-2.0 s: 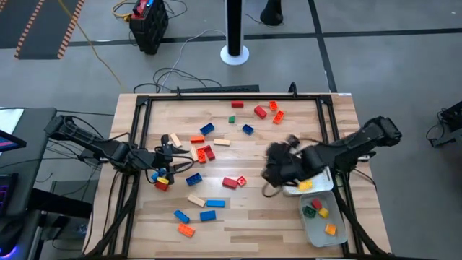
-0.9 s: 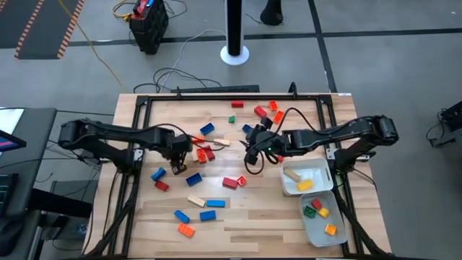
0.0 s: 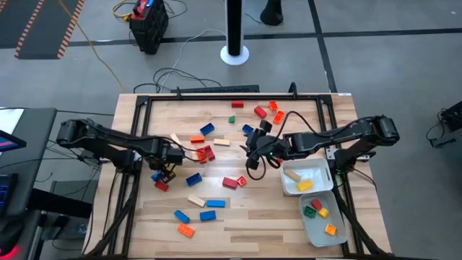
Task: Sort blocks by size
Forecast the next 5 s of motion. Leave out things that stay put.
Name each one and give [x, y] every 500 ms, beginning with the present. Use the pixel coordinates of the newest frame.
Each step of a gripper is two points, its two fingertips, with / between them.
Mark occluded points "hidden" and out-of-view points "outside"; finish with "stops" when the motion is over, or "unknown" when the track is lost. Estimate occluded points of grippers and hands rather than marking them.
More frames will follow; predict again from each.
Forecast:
blue toy brick: [158, 174] [158, 174] hidden [204, 131] [213, 139] [223, 148] [246, 154] [273, 159] [295, 175] hidden hidden
robot's left gripper: [153, 166]/[160, 175] [158, 169]/[161, 174] [171, 159]/[173, 161] [209, 129]/[211, 134] [224, 145]/[224, 150] [229, 148]/[229, 153] [229, 146]/[229, 153] [208, 147]/[209, 160] [203, 147]/[204, 159] [199, 151]/[200, 164] [197, 154]/[198, 166]
robot's right gripper: [240, 145]/[244, 135] [240, 145]/[244, 134] [248, 141]/[253, 131] [241, 139]/[247, 129] [225, 151]/[228, 141] [221, 158]/[223, 147] [222, 155]/[223, 150] [273, 167]/[275, 163] [301, 180]/[305, 174] [283, 178]/[287, 171] [248, 180]/[249, 169]

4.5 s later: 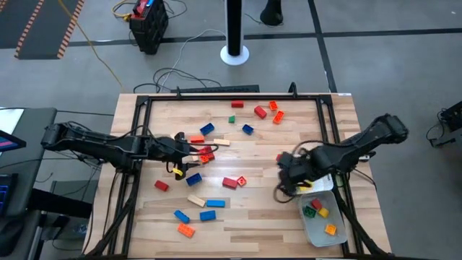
small orange square brick: [242, 181] hidden hidden hidden hidden hidden hidden [318, 213] stops
robot's right gripper: [283, 178]/[287, 171] [248, 180]/[249, 169] [243, 189]/[239, 173] [244, 186]/[242, 177] [262, 177]/[262, 170] [301, 206]/[304, 199] [314, 215]/[325, 204] [248, 189]/[254, 174] [229, 188]/[231, 173] [230, 193]/[231, 182] [259, 176]/[260, 169]

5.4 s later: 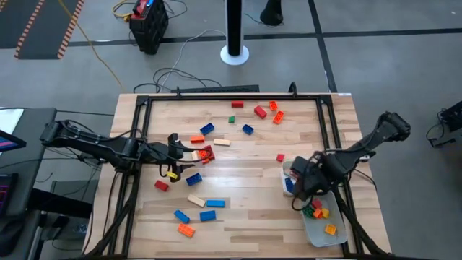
red toy brick: [296, 175] hidden hidden hidden [297, 186] stops
orange toy brick: [197, 139] [197, 139] [197, 139] [197, 139] [205, 141] [221, 150] [226, 154] [232, 155] [241, 156] [268, 161] [294, 173]
robot's left gripper: [194, 151]/[195, 164] [200, 146]/[202, 158] [199, 133]/[201, 144] [196, 138]/[197, 145] [201, 136]/[201, 139] [225, 153]/[225, 157] [229, 152]/[229, 157] [240, 155]/[239, 160] [240, 153]/[240, 159] [222, 154]/[221, 167] [214, 157]/[214, 169]
robot's right gripper: [298, 178]/[302, 172] [285, 177]/[295, 162] [255, 164]/[262, 150] [251, 168]/[257, 156] [256, 168]/[262, 155] [233, 164]/[238, 149] [229, 163]/[233, 147] [228, 161]/[232, 145] [230, 157]/[231, 151] [263, 168]/[264, 163] [294, 180]/[301, 173]

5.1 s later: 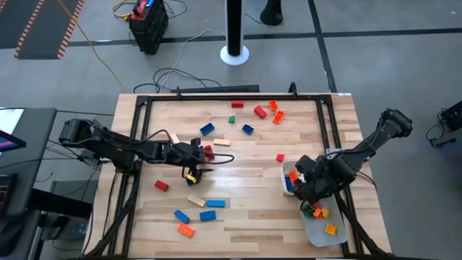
dark blue toy brick: [193, 179] hidden [193, 179] [193, 179] [204, 176] [217, 173] [227, 171] [233, 169] [240, 168] [272, 175] [292, 180]
robot's left gripper: [213, 159]/[212, 170] [209, 180]/[207, 191] [196, 170]/[197, 181] [193, 172]/[194, 180] [205, 170]/[205, 176] [226, 167]/[225, 173] [226, 171]/[225, 178] [227, 171]/[225, 178] [220, 158]/[220, 172] [212, 152]/[214, 166] [212, 151]/[214, 165]
robot's right gripper: [293, 181]/[302, 171] [265, 169]/[273, 157] [258, 172]/[265, 160] [257, 173]/[264, 160] [260, 172]/[266, 159] [232, 178]/[237, 162] [217, 176]/[221, 160] [218, 174]/[219, 166] [232, 169]/[235, 161] [289, 169]/[294, 162] [293, 171]/[299, 164]

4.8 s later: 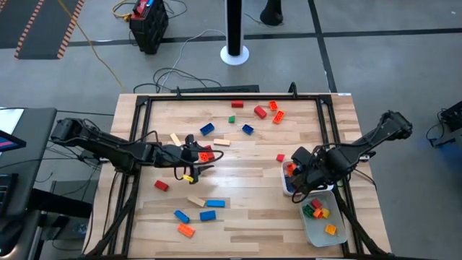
red toy brick: [209, 152] [209, 152] [209, 152] [212, 151] [219, 149] [225, 147] [230, 147] [232, 150] [232, 152] [232, 151] [253, 158]
robot's left gripper: [212, 151]/[214, 165] [204, 147]/[206, 161] [200, 140]/[204, 152] [206, 140]/[209, 150] [209, 145]/[209, 145] [221, 140]/[221, 141] [235, 143]/[235, 144] [231, 145]/[231, 146] [231, 146]/[231, 147] [231, 146]/[231, 147] [225, 141]/[227, 153]
robot's right gripper: [293, 171]/[298, 164] [286, 173]/[293, 164] [252, 161]/[257, 150] [246, 161]/[251, 150] [247, 162]/[251, 152] [250, 163]/[254, 153] [243, 167]/[247, 157] [234, 160]/[239, 151] [231, 160]/[237, 148] [230, 156]/[233, 148] [239, 161]/[241, 154]

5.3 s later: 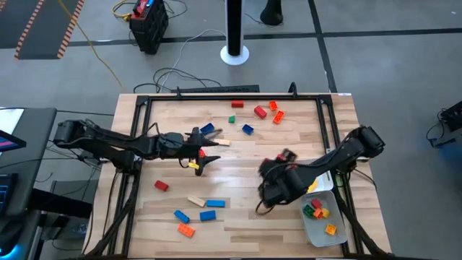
red toy brick: [268, 163] hidden [297, 166] [300, 167] [301, 170] hidden hidden [302, 167] stops
dark blue toy brick: [207, 129] [207, 129] [207, 129] [207, 129] [207, 129] [212, 133] [217, 136] [229, 157] [233, 167] [235, 173] [235, 173]
robot's left gripper: [219, 145]/[220, 157] [215, 150]/[217, 161] [203, 142]/[206, 152] [201, 128]/[206, 136] [205, 124]/[210, 132] [207, 128]/[209, 132] [217, 135]/[218, 140] [233, 157]/[232, 163] [235, 168]/[234, 173] [237, 171]/[235, 177] [238, 172]/[236, 178]
robot's right gripper: [265, 167]/[269, 161] [293, 178]/[299, 170] [278, 174]/[285, 163] [246, 173]/[251, 162] [241, 170]/[244, 160] [242, 172]/[245, 161] [253, 168]/[258, 157] [244, 175]/[245, 165] [239, 176]/[237, 168] [237, 178]/[235, 169] [237, 176]/[235, 171]

